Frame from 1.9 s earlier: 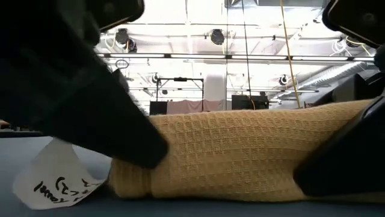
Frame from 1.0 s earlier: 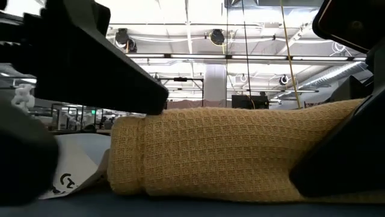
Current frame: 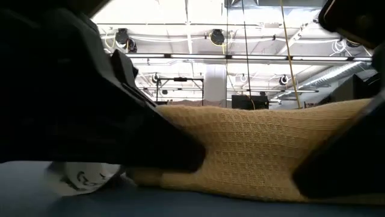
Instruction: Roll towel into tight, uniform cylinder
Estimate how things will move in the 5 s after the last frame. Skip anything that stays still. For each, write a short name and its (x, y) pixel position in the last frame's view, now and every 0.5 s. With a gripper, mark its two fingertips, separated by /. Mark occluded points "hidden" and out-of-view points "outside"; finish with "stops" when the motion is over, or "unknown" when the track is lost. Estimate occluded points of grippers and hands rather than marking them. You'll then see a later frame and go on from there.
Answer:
rolled yellow waffle towel: (262, 152) (263, 153) (274, 156) (274, 158) (274, 158) (265, 153) (254, 158) (251, 159) (254, 158) (262, 160) (267, 161)
robot's left gripper: (201, 146)/(201, 152) (197, 174)/(198, 174) (209, 197)/(213, 195) (204, 208)/(207, 207) (200, 204)/(210, 199) (154, 127)/(139, 117) (187, 103)/(166, 126) (173, 135)/(148, 176) (161, 171)/(159, 174) (164, 200)/(163, 201) outside
robot's right gripper: (311, 198)/(302, 196) outside/(372, 28) outside/(348, 100) outside/(312, 146) (360, 197)/(316, 176) (332, 185)/(330, 184) (292, 197)/(290, 197) (289, 190)/(287, 190) outside/(323, 92) outside/(312, 96) outside/(313, 156)

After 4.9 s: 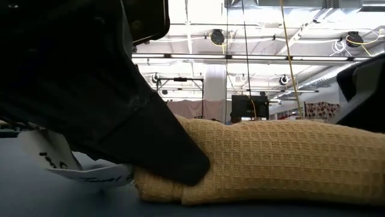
rolled yellow waffle towel: (267, 161) (266, 160) (253, 156) (244, 151) (237, 149) (237, 153) (244, 153) (251, 154) (253, 154) (234, 152) (216, 150)
robot's left gripper: outside outside (139, 171)/(117, 187) (122, 29)/outside (150, 105)/(104, 154) (155, 162)/(141, 184) (140, 164)/(135, 169) (176, 186)/(173, 186) (183, 177)/(182, 175) (179, 164)/(172, 162) (158, 32)/outside
robot's right gripper: outside/(311, 154) (351, 182)/(328, 179) (321, 192)/(317, 194) (277, 172)/(277, 174) (253, 155)/(254, 158) (249, 142)/(253, 158) outside/(301, 20) outside/(282, 95) (332, 180)/(282, 146) (291, 177)/(283, 170) (251, 171)/(250, 173)

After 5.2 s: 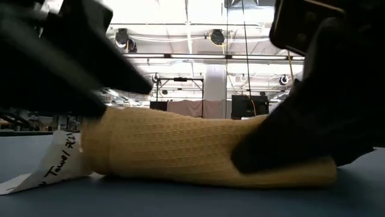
rolled yellow waffle towel: (208, 149) (203, 149) (211, 151) (226, 148) (233, 148) (232, 151) (228, 152) (223, 147) (217, 145) (216, 145) (232, 150)
robot's left gripper: (153, 78)/(108, 87) (160, 130)/(141, 149) (160, 170)/(157, 173) (178, 165)/(177, 165) (191, 156)/(191, 154) (192, 155)/(193, 153) (199, 152)/(201, 147) (186, 57)/(180, 30) (172, 121)/(153, 138) (168, 145)/(167, 145) (190, 160)/(191, 159)
robot's right gripper: (239, 167)/(239, 170) (234, 160)/(235, 165) (253, 145)/(247, 156) outside/(337, 59) (336, 150)/(270, 101) (260, 166)/(245, 133) (258, 189)/(254, 170) (255, 179)/(256, 177) (237, 193)/(238, 194) (263, 142)/(255, 147) outside/(327, 88)

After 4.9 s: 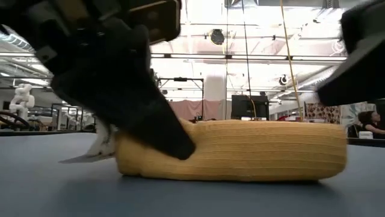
rolled yellow waffle towel: (231, 150) (237, 150) (226, 147) (217, 144) (221, 147) (224, 149) (228, 146) (212, 144) (215, 147) stops
robot's left gripper: (182, 163)/(183, 162) (188, 153)/(188, 150) (185, 156)/(185, 154) (180, 99)/(174, 76) (170, 98)/(133, 118) (175, 137)/(156, 176) (160, 174)/(156, 181) (148, 157)/(138, 165) (165, 163)/(160, 164) (162, 165)/(157, 166) (155, 168)/(150, 168)
robot's right gripper: outside/(318, 98) (326, 145)/(284, 113) (259, 179)/(255, 176) (268, 189)/(267, 190) (271, 188)/(270, 191) (271, 190)/(270, 193) (313, 152)/(292, 158) (380, 58)/(300, 68) (315, 140)/(264, 113) (263, 164)/(246, 140) (297, 111)/(268, 97)

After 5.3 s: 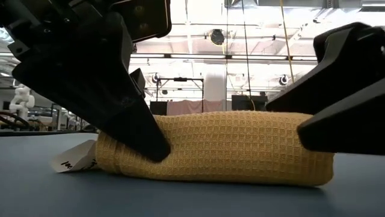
rolled yellow waffle towel: (215, 147) (213, 148) (203, 148) (190, 147) (178, 148) (177, 148) (171, 147) (169, 146) (174, 145) (173, 146) (167, 143)
robot's left gripper: (154, 169)/(150, 168) (158, 166)/(155, 164) (151, 160)/(142, 149) (151, 63)/(100, 37) (149, 117)/(110, 156) (155, 125)/(125, 165) (129, 167)/(124, 172) (131, 170)/(128, 171) (131, 175)/(128, 175) (133, 174)/(131, 174) (127, 124)/(102, 111)
robot's right gripper: (297, 132)/(267, 112) (274, 170)/(258, 149) (275, 180)/(268, 174) (252, 181)/(252, 180) (243, 196)/(242, 195) (245, 199)/(244, 198) (260, 180)/(253, 177) (303, 81)/(253, 75) (248, 132)/(230, 109) (224, 167)/(221, 150) (231, 175)/(231, 173)

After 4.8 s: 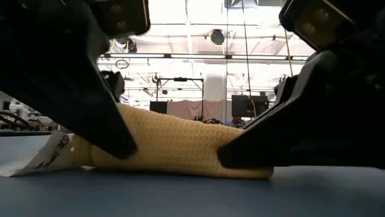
rolled yellow waffle towel: (171, 144) (158, 142) (139, 145) (154, 145) (151, 144) (148, 145) (143, 145) (130, 143) (114, 142) (112, 143) (120, 144)
robot's left gripper: (134, 163)/(126, 163) (137, 46)/(88, 26) (121, 130)/(71, 179) (116, 161)/(111, 167) (101, 159)/(95, 161) (104, 159)/(99, 158) (97, 168)/(90, 168) (94, 160)/(80, 163) (78, 70)/(17, 58) (69, 119)/outside (94, 143)/(52, 177)
robot's right gripper: (233, 180)/(232, 173) (209, 171)/(210, 171) (196, 166)/(197, 168) (209, 146)/(204, 149) (266, 99)/(234, 76) (197, 155)/(202, 130) (183, 182)/(188, 155) (185, 188)/(186, 187) (167, 209)/(170, 210) (164, 213)/(168, 215) (165, 210)/(169, 212)

